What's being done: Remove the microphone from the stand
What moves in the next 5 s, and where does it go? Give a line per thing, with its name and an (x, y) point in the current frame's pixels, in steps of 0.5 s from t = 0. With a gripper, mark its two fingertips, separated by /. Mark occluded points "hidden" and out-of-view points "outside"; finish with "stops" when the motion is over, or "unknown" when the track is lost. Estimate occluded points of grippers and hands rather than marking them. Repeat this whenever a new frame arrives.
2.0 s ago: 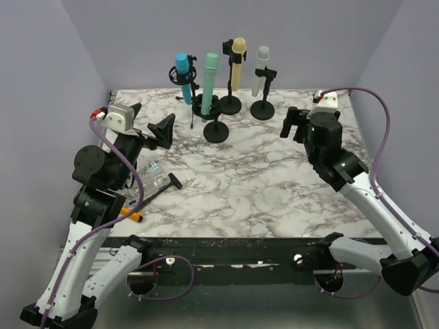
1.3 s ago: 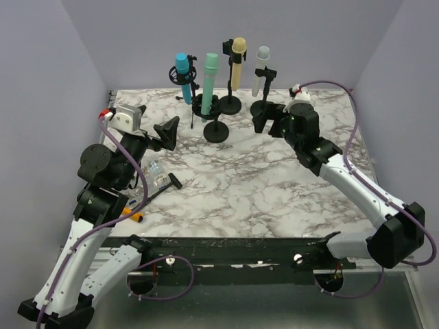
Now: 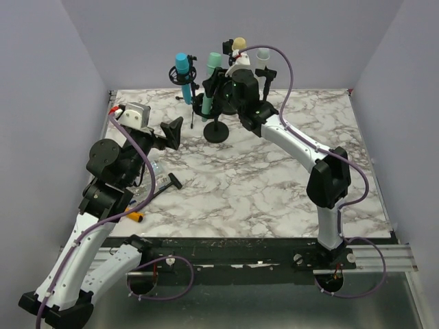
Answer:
green microphone: (210, 85) (213, 68) (276, 75) (332, 108) (330, 145) stops
robot's left gripper: (151, 107)/(182, 116) (151, 107)/(182, 116) (152, 107)/(183, 116) (164, 109)/(193, 120) (169, 110)/(197, 122) (169, 110)/(197, 123) (164, 109)/(194, 121) (163, 109)/(193, 121) (164, 109)/(193, 121) stops
robot's right gripper: (204, 82)/(215, 82) (207, 66)/(216, 65) (270, 72)/(281, 73) (328, 109)/(337, 110) (329, 139)/(337, 138) (326, 144)/(334, 142) (326, 144)/(334, 143) (323, 144)/(335, 142) (321, 136)/(338, 137) (262, 109)/(275, 113) (222, 110)/(230, 117)

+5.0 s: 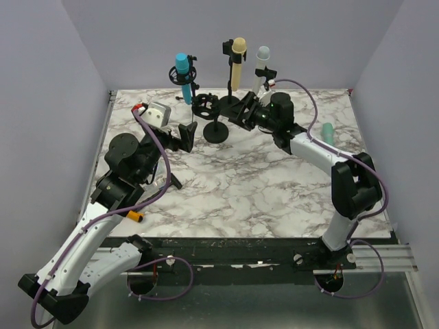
black round-base stand with shock mount: (212, 119) (212, 119) (212, 119) (212, 120) (212, 122) (212, 122) (212, 122) (212, 122) (212, 122) (211, 123) (212, 130)
robot's right gripper: (222, 111)/(230, 118) (212, 91)/(222, 100) (211, 96)/(218, 102) (215, 98)/(220, 102) (214, 103)/(221, 110) (221, 94)/(228, 106) (221, 108)/(225, 124) (215, 112)/(215, 129) (213, 109)/(211, 125) (212, 111)/(210, 122) (214, 120)/(212, 131)

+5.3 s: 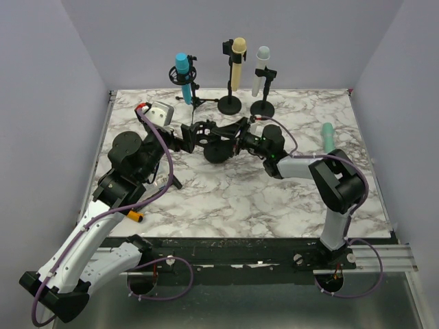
black round-base stand with shock mount: (213, 143) (204, 172) (189, 199) (190, 202) (192, 205) stops
robot's right gripper: (212, 132)/(211, 143) (208, 165)/(209, 176) (193, 193)/(195, 203) (195, 197)/(197, 209) (197, 197)/(201, 209) (218, 180)/(226, 189) (246, 143)/(264, 148) (275, 97)/(289, 105) (263, 95)/(273, 98) (263, 89)/(270, 90) (261, 90)/(266, 90)

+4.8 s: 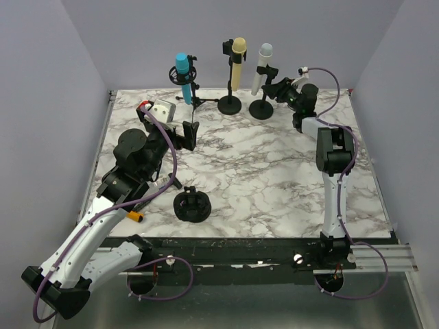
white microphone: (261, 69) (257, 84) (230, 136) (217, 166) (222, 166) (222, 165) (220, 166) stops
short black stand with clip: (264, 97) (262, 111) (239, 153) (225, 179) stops
robot's left gripper: (169, 112)/(198, 122) (167, 111)/(196, 122) (176, 112)/(203, 124) (201, 121)/(225, 137) (212, 130)/(236, 145) (216, 137)/(241, 151) (221, 141)/(234, 148) (222, 153)/(232, 164) stops
robot's right gripper: (262, 88)/(267, 88) (260, 102)/(265, 102) (237, 148)/(240, 146) (223, 173)/(226, 170) (228, 171)/(232, 169) (232, 169)/(235, 167) (227, 173)/(236, 169) (228, 179)/(238, 161) (227, 175)/(229, 156) (225, 177)/(227, 161) (225, 170)/(226, 161)

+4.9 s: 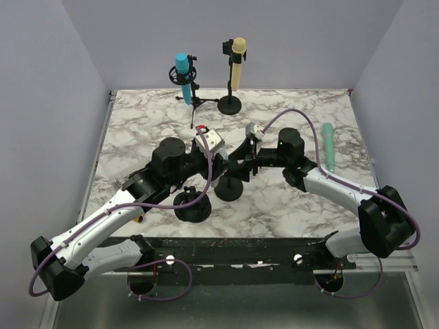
white microphone: (219, 164) (217, 165) (196, 118) (177, 129) (174, 132) (183, 142) (204, 162) (210, 163) (213, 166) (216, 163) (251, 144)
robot's left gripper: (222, 151)/(231, 162) (221, 150)/(230, 161) (192, 98)/(208, 106) (165, 109)/(182, 113) (164, 116)/(180, 120) (174, 119)/(189, 126) (204, 136)/(213, 148) (209, 138)/(217, 151) (214, 140)/(222, 152) (191, 127)/(214, 147) (169, 122)/(197, 138)
robot's right gripper: (224, 173)/(226, 159) (225, 168)/(226, 161) (229, 164)/(231, 156) (225, 163)/(228, 156) (223, 167)/(238, 150) (220, 144)/(235, 127) (211, 157)/(211, 141) (217, 171)/(210, 156) (212, 170)/(209, 164) (210, 164)/(209, 157) (242, 138)/(249, 135)

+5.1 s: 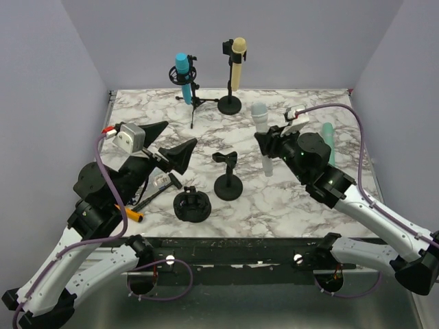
white microphone: (263, 138) (305, 140) (309, 142) (309, 147) (309, 147) (309, 147) (309, 147) hidden hidden hidden (309, 147)
robot's left gripper: (169, 121)/(197, 138) (175, 121)/(202, 137) (186, 123)/(212, 141) stops
robot's right gripper: (258, 133)/(266, 130) (303, 131)/(311, 130) (307, 142)/(314, 141) (302, 141)/(317, 139) (293, 131)/(312, 131) (263, 80)/(276, 84) (238, 55)/(252, 56) (231, 37)/(245, 38) (225, 44)/(244, 43) (232, 44)/(243, 44) (229, 56)/(239, 52)

